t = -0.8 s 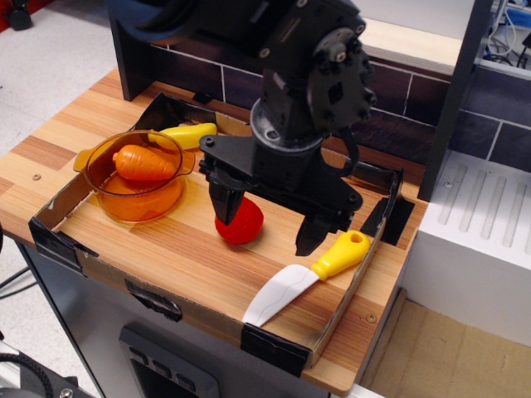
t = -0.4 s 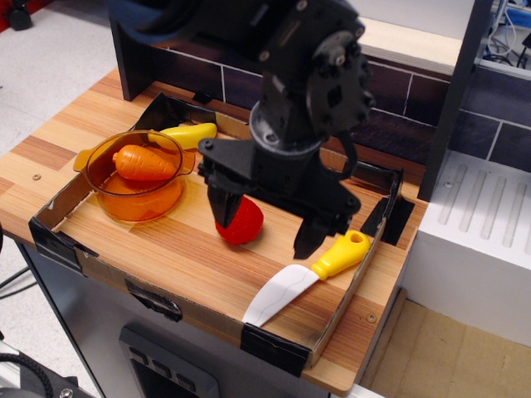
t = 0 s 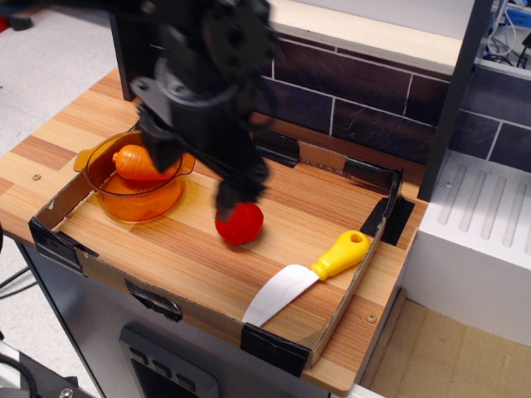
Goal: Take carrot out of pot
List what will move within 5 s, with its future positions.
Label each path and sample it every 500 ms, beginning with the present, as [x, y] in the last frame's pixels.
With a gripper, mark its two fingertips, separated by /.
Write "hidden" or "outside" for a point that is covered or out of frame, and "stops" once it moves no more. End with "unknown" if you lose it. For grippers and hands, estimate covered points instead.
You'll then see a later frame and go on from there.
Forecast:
orange toy carrot: [145, 163] [145, 163] [145, 163] [145, 164] [144, 169] [144, 172] [145, 172] [145, 131] [196, 108] [254, 129] [275, 162]
black robot gripper: [162, 171]/[224, 216] [151, 161]/[197, 200] [141, 152]/[171, 185] [132, 147]/[148, 176] [127, 159]/[144, 190] [126, 169]/[142, 201] [127, 172]/[139, 200] [121, 137]/[138, 161] [173, 114]/[198, 140] [228, 134]/[255, 160] [246, 165]/[274, 190]

